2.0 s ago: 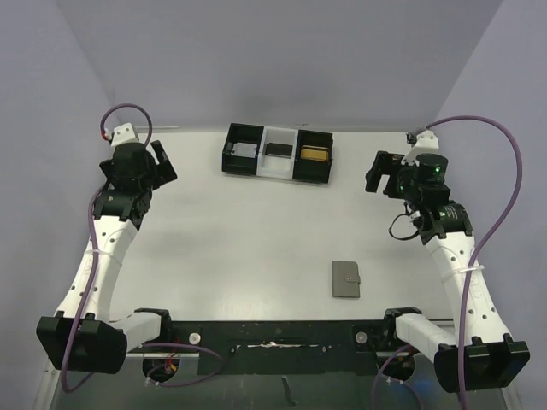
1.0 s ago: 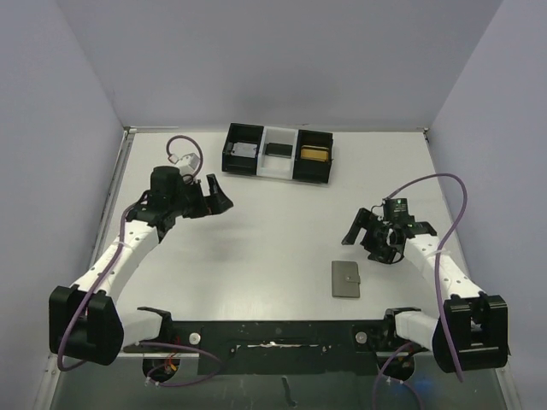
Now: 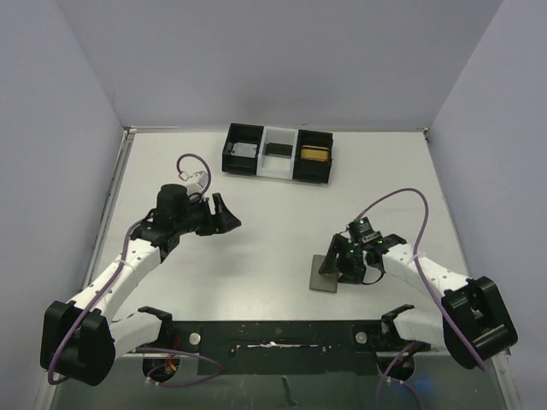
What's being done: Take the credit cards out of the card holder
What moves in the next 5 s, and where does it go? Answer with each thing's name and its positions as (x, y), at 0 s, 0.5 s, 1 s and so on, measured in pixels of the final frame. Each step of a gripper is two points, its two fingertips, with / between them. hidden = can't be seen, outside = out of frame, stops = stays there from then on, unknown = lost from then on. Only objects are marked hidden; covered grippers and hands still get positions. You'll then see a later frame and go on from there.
grey card holder: (325, 274) (275, 264) stops
black and white three-compartment tray: (278, 153) (278, 153) (278, 153) (278, 153) (278, 153) (278, 154) (281, 160) (285, 169) (282, 192) (283, 202) (284, 202)
robot's left gripper: (225, 224)/(240, 222) (234, 234)/(248, 231) (230, 234)/(244, 230) (224, 230)/(238, 226) (223, 231)/(238, 227) (222, 232)/(237, 227) (221, 233)/(237, 228) (222, 233)/(237, 229) (224, 236)/(239, 231) (229, 241)/(244, 237) (227, 241)/(245, 236)
robot's right gripper: (320, 271)/(335, 280) (272, 263)/(287, 265) (291, 204)/(307, 208) (297, 157)/(312, 161) (289, 150)/(304, 154) (289, 157)/(300, 159) (292, 158)/(297, 159) (298, 173)/(303, 174) (295, 200)/(300, 200) (297, 210)/(306, 212) (288, 208)/(306, 210)

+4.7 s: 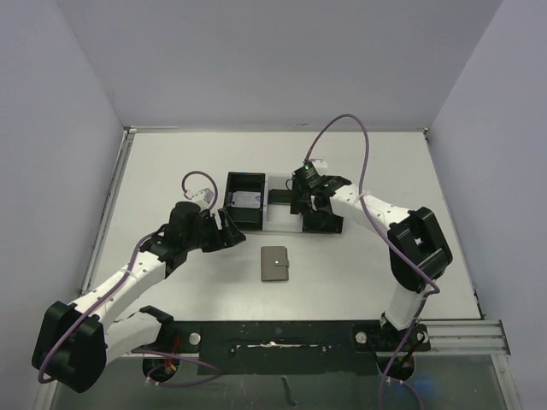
robot's left gripper: (230, 241)/(245, 237) (225, 242)/(242, 236) (220, 244)/(235, 237) (227, 250)/(241, 244) (251, 259)/(265, 256) (258, 259)/(271, 258) (258, 258)/(271, 257) (244, 242)/(259, 239) (233, 239)/(247, 235) (247, 256)/(260, 253) (261, 260)/(270, 258)
robot's right gripper: (295, 210)/(309, 212) (278, 221)/(295, 222) (268, 253)/(281, 253) (275, 262)/(281, 262) (276, 261)/(278, 261) (291, 260)/(294, 261) (300, 261)/(303, 262) (288, 252)/(288, 252) (261, 252)/(262, 252) (306, 264)/(306, 264) (307, 272)/(307, 272)

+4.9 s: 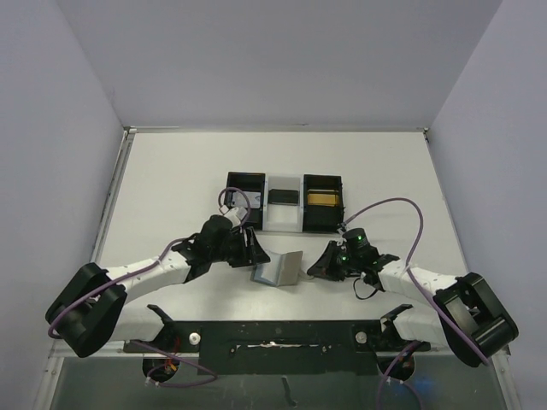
robot's left gripper: (260, 260)/(269, 258) (268, 264)/(274, 263) (263, 258)/(273, 257) (267, 264)/(275, 263) (283, 264)/(289, 263) (290, 266)/(296, 264) (290, 268)/(296, 267) (285, 269)/(291, 267) (262, 263)/(271, 261) (268, 266)/(273, 266) (276, 268)/(280, 267)
robot's right gripper: (307, 273)/(307, 273) (307, 273)/(307, 273) (306, 272)/(307, 272) (305, 271)/(306, 272) (304, 270)/(307, 272) (307, 248)/(317, 255) (285, 250)/(288, 251) (291, 264)/(296, 265) stops

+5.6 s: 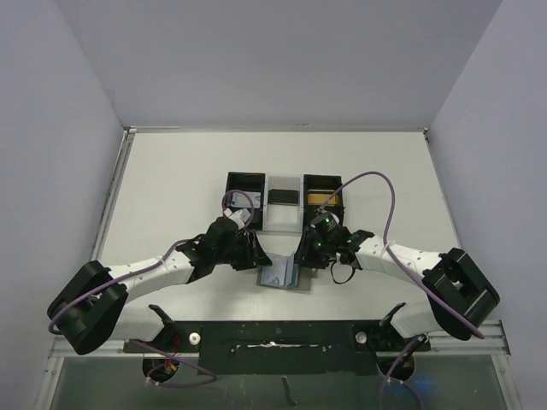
robot's left gripper: (264, 264)/(271, 263) (283, 262)/(290, 262) (281, 268)/(288, 267) (280, 266)/(285, 265) (264, 257)/(267, 257) (266, 258)/(270, 257) (269, 265)/(275, 265) (264, 270)/(268, 270) stops
robot's right gripper: (292, 261)/(299, 264) (297, 264)/(304, 266) (304, 258)/(311, 261) (293, 246)/(300, 249) (280, 261)/(285, 264) (284, 266)/(288, 269) (284, 264)/(287, 266) stops

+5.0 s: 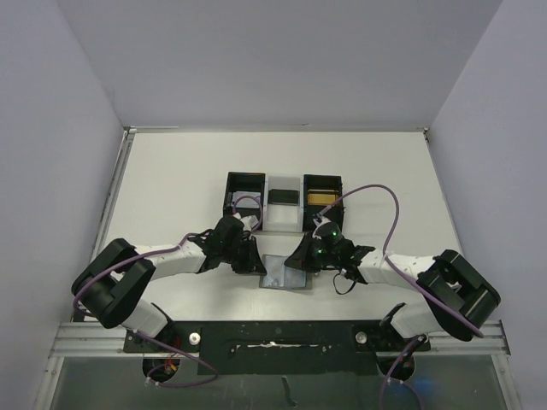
robot's right gripper: (284, 264)/(284, 264) (276, 266)/(281, 269) (279, 267)/(279, 267) (284, 269)/(284, 269) (280, 269)/(283, 270) (276, 271)/(278, 272) (277, 266)/(280, 267) (273, 267)/(277, 269) (273, 268)/(277, 270) (274, 269)/(276, 270) (283, 270)/(283, 270)

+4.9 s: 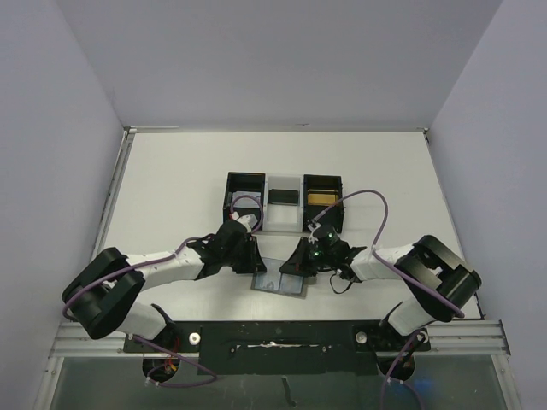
silver credit card: (271, 275) (277, 276) (278, 276) (279, 277) (279, 277) (279, 277) (284, 272) stops
robot's left gripper: (265, 270)/(266, 270) (264, 271)/(266, 270) (265, 259)/(270, 259) (270, 269)/(272, 269) (270, 270)/(271, 270) (271, 270)/(271, 270) (265, 271)/(266, 271) (282, 256)/(286, 256) (279, 271)/(281, 271) stops
robot's right gripper: (279, 270)/(279, 270) (286, 270)/(286, 270) (288, 272)/(288, 272) (288, 271)/(288, 271) (283, 270)/(287, 273) (285, 273)/(285, 273) (292, 269)/(292, 269) (291, 266)/(291, 266) (290, 266)/(291, 266) (287, 266)/(290, 268) (285, 274)/(285, 274)

